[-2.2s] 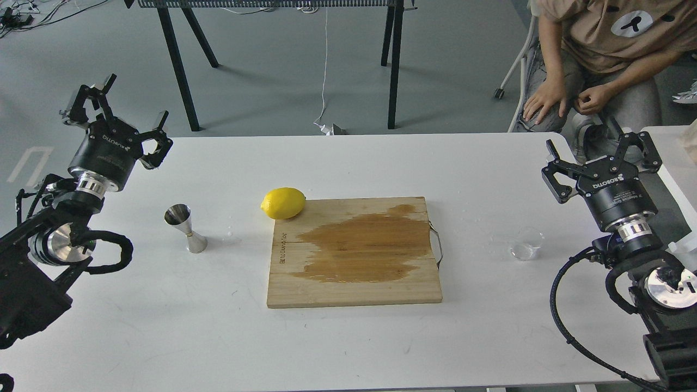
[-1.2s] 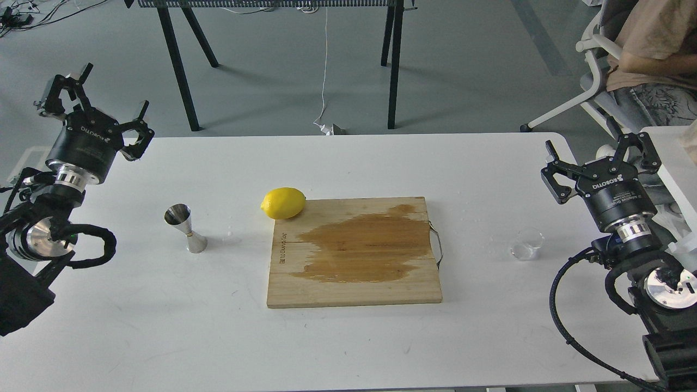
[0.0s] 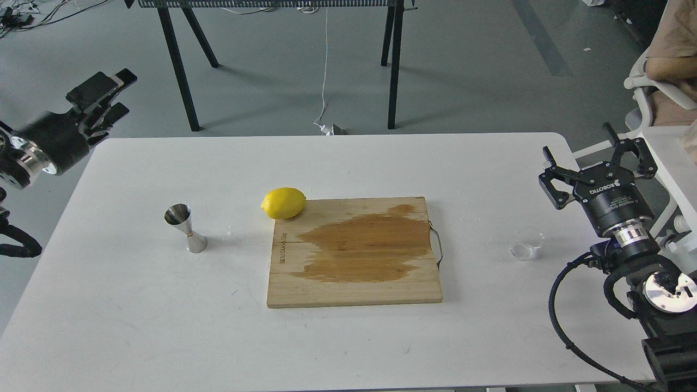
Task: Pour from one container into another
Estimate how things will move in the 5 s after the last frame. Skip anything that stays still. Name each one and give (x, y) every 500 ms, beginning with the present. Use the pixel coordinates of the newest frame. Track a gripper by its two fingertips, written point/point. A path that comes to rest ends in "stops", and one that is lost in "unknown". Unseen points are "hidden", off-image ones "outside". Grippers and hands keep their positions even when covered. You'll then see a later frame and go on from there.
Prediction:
steel jigger: (186, 229) (186, 229) (186, 229) (186, 229) (186, 229) (186, 229) (186, 229) (186, 229) (186, 229) (186, 225) (187, 200)
robot's left gripper: (132, 77)/(124, 106) (140, 133)/(108, 140) (141, 205)/(104, 200) (165, 260)/(130, 253) (185, 253)/(150, 248) (205, 243)/(172, 238) (217, 234)/(184, 229) (215, 224)/(185, 221) (212, 224)/(193, 221) (205, 221)/(197, 219) (203, 214)/(199, 214)
robot's right gripper: (606, 125)/(550, 146) (605, 133)/(550, 154) (605, 136)/(550, 156) (605, 139)/(550, 159) (604, 139)/(549, 159) (603, 139)/(549, 159) (603, 139)/(549, 160) (603, 142)/(549, 162) (603, 143)/(549, 163) stops

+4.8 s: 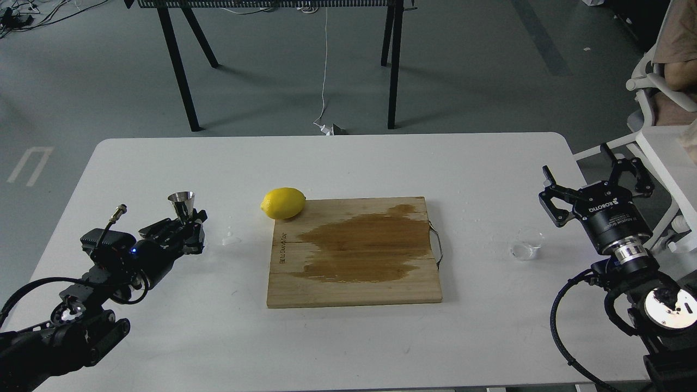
steel jigger: (186, 219) (187, 167) (311, 108) (352, 141) (353, 178) (353, 206) (348, 215) (347, 223) (347, 228) stops
robot's left gripper: (204, 215)/(200, 214) (208, 150)/(203, 149) (336, 77)/(332, 76) (371, 153)/(368, 152) (374, 192)/(369, 190) (379, 203)/(371, 200) (370, 212)/(362, 209) (370, 217)/(359, 212) stops

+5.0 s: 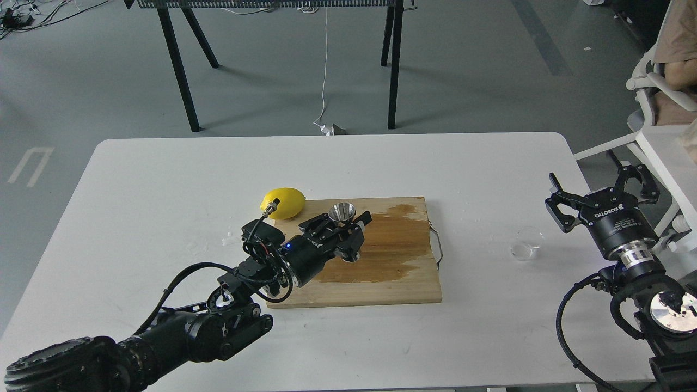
robot's left gripper: (371, 218)/(356, 211) (373, 220)/(354, 212) (375, 224)/(349, 213) (377, 228)/(350, 216) (379, 226)/(352, 214) (385, 225)/(359, 212) (386, 224)/(360, 211) (385, 228)/(359, 215) (376, 234)/(350, 223) (366, 243)/(340, 232) (358, 253)/(332, 243)

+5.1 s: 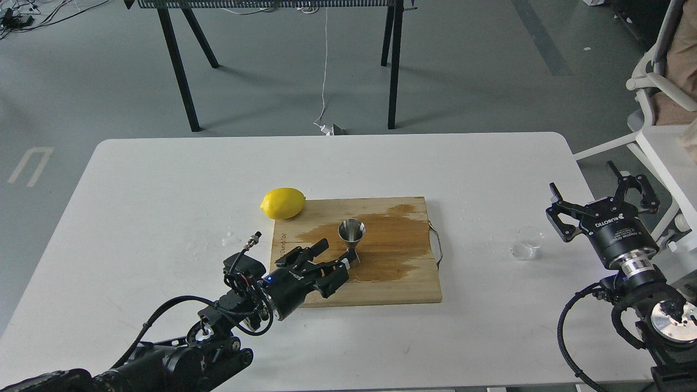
robot's left gripper: (355, 255)/(329, 244) (315, 256)/(290, 246) (247, 195)/(229, 204) (185, 125)/(208, 159) (129, 112)/(169, 141) (132, 118)/(171, 147) (129, 122)/(168, 151) (131, 125)/(169, 154) (129, 127)/(167, 156) stops
robot's right gripper: (609, 163)/(556, 183) (607, 164)/(555, 184) (607, 163)/(555, 182) (620, 163)/(566, 177) (604, 202)/(555, 210) (598, 229)/(552, 232) (571, 231)/(528, 239) (570, 249)/(528, 257) (553, 247)/(513, 256) (547, 249)/(510, 257) (549, 244)/(512, 252)

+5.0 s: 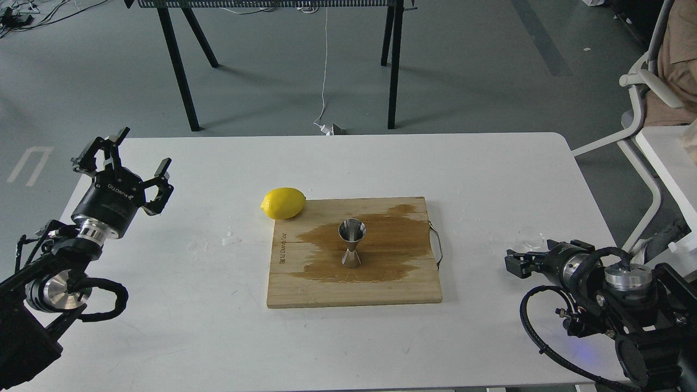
small clear glass cup: (527, 245) (527, 245) (527, 245) (527, 245) (527, 245) (525, 244) (523, 244) (521, 242) (519, 239) (503, 232) (479, 221)
robot's right gripper: (549, 244)/(512, 253) (544, 245)/(510, 254) (544, 241)/(510, 250) (541, 238)/(511, 246) (539, 240)/(513, 247) (537, 242)/(515, 248) (533, 245)/(512, 251) (532, 244)/(511, 250) (527, 239)/(507, 246) (514, 223)/(495, 233) (483, 214)/(466, 228)

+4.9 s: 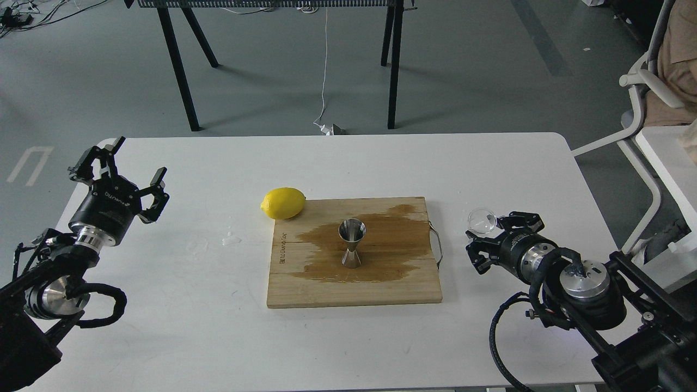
small clear glass cup: (484, 224) (460, 210) (425, 195) (390, 192) (377, 193) (368, 196) (359, 199) (352, 203) (351, 202) (348, 205) (346, 207)
robot's right gripper: (489, 217)/(472, 230) (467, 198)/(451, 216) (427, 176)/(415, 197) (392, 170)/(385, 192) (377, 167)/(375, 189) (370, 170)/(371, 190) (358, 175)/(362, 194) (352, 178)/(358, 196) (347, 180)/(355, 197) stops

